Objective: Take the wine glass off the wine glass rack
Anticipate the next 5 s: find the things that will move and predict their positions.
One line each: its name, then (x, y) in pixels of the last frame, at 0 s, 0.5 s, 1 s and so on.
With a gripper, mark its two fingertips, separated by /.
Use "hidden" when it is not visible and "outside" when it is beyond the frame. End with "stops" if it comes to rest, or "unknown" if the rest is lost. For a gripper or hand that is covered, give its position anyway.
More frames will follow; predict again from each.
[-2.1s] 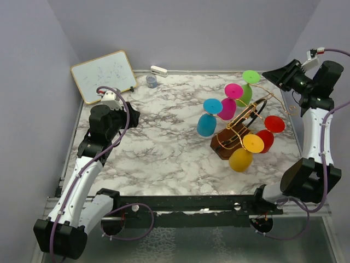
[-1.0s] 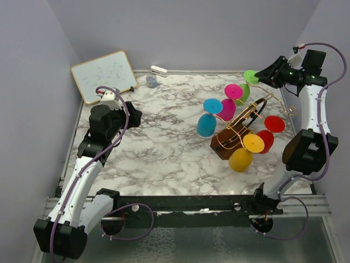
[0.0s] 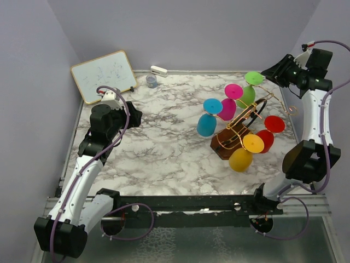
green wine glass: (248, 91) (248, 91) (248, 91) (249, 91) (253, 89) (251, 88) (251, 89) (249, 76) (242, 48) (188, 65) (176, 113)
robot's left gripper: (127, 113)/(141, 112) (127, 113)/(141, 112) (127, 113)/(141, 112) (127, 113)/(141, 112) (127, 113)/(141, 112) (127, 113)/(142, 112) (127, 113)/(142, 112) (127, 113)/(142, 112) (127, 113)/(142, 112) (114, 118)/(130, 112) (105, 110)/(121, 103)
robot's right gripper: (262, 73)/(266, 77) (262, 75)/(266, 79) (260, 77)/(263, 81) (258, 79)/(259, 80) (257, 76)/(258, 77) (255, 76)/(256, 76) (254, 76)/(254, 76) (262, 78)/(262, 78) (258, 45)/(258, 45) (180, 66)/(181, 66) (166, 147)/(167, 146)

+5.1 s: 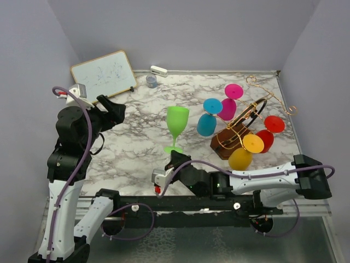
green wine glass: (177, 124) (171, 139) (164, 148) (159, 152) (156, 154) (152, 145) (144, 125) (131, 115) (126, 115) stops
robot's left gripper: (109, 111)/(124, 105) (130, 121)/(142, 118) (137, 132)/(148, 130) (139, 141)/(149, 139) (143, 150)/(147, 149) (141, 143)/(142, 143) (132, 113)/(132, 113) (119, 112)/(119, 112) (113, 112)/(117, 111) (107, 109)/(115, 107) (103, 121)/(113, 118)
robot's right gripper: (171, 151)/(171, 151) (171, 168)/(171, 167) (169, 172)/(169, 172) (167, 174)/(166, 174) (166, 175)/(165, 175) (171, 175)/(164, 171) (176, 176)/(169, 169) (179, 174)/(174, 166) (180, 175)/(175, 165) (181, 176)/(176, 166) (169, 175)/(166, 163)

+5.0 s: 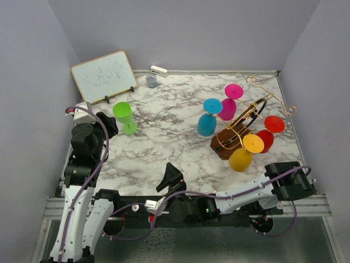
pink wine glass: (229, 104) (229, 104) (229, 104) (229, 104) (229, 104) (229, 104) (229, 104) (229, 104) (230, 103) (233, 99) (233, 97)
robot's left gripper: (104, 121)/(113, 117) (102, 122)/(112, 119) (104, 122)/(114, 118) (107, 122)/(117, 119) (109, 122)/(119, 119) stops
robot's right gripper: (170, 175)/(167, 163) (167, 106)/(167, 105) (212, 48)/(221, 46) (247, 72)/(251, 75) (246, 79)/(250, 82) (246, 84)/(249, 87) (242, 89)/(246, 91) (239, 89)/(243, 91) (238, 90)/(239, 91) (239, 86)/(239, 86) (237, 85)/(237, 85)

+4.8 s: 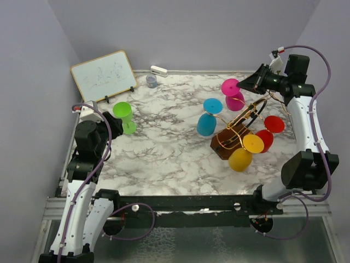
pink wine glass: (234, 97) (231, 97) (229, 99) (230, 97) (224, 83) (218, 69) (192, 76) (182, 117) (178, 148) (172, 152) (165, 156)
robot's left gripper: (110, 122)/(120, 119) (111, 123)/(123, 119) (111, 123)/(124, 119) (111, 123)/(124, 119) (111, 123)/(124, 119) (112, 123)/(125, 119) (113, 124)/(129, 118) (126, 121)/(139, 114) (137, 137)/(149, 132) (142, 139)/(152, 135) (144, 145)/(154, 141)
robot's right gripper: (238, 85)/(238, 85) (236, 85)/(236, 85) (234, 87)/(234, 87) (237, 88)/(237, 88) (241, 87)/(241, 87) (239, 73)/(239, 74) (184, 70)/(184, 70) (176, 148)/(176, 147) (181, 172)/(181, 172) (178, 178)/(178, 177) (173, 181)/(173, 181)

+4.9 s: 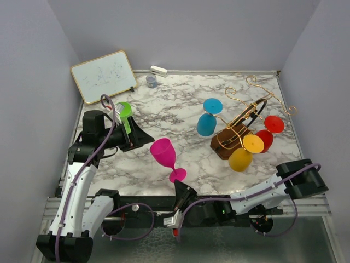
pink wine glass: (166, 156) (159, 158) (156, 157) (143, 142) (121, 135) (114, 127) (108, 119) stops
robot's left gripper: (144, 143)/(154, 139) (145, 147)/(153, 144) (147, 149)/(147, 149) (135, 139)/(135, 139) (109, 131)/(109, 131) (90, 129)/(90, 129) (91, 116)/(91, 116) (93, 115)/(94, 115) (87, 114)/(94, 109) (96, 118)/(103, 114) (100, 119)/(108, 116)
robot's right gripper: (174, 181)/(174, 181) (169, 182)/(168, 181) (169, 181)/(169, 181) (178, 182)/(175, 179) (180, 183)/(176, 179) (180, 182)/(176, 178) (180, 181)/(177, 176) (180, 180)/(178, 175) (180, 180)/(178, 175) (169, 167)/(168, 161) (174, 82)/(184, 71)

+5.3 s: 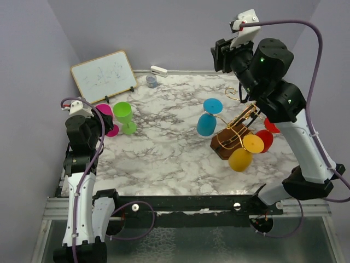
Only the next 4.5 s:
blue wine glass: (208, 119) (208, 119) (208, 119) (208, 119) (208, 119) (208, 119) (209, 117) (210, 112) stops
robot's right gripper: (212, 48)/(225, 43) (223, 87)/(227, 88) (222, 96)/(227, 97) (221, 102)/(226, 104) (219, 103)/(224, 104) (216, 105)/(220, 106) (216, 104)/(217, 104) (215, 101)/(215, 101) (211, 100)/(212, 101) (212, 102)/(213, 102)

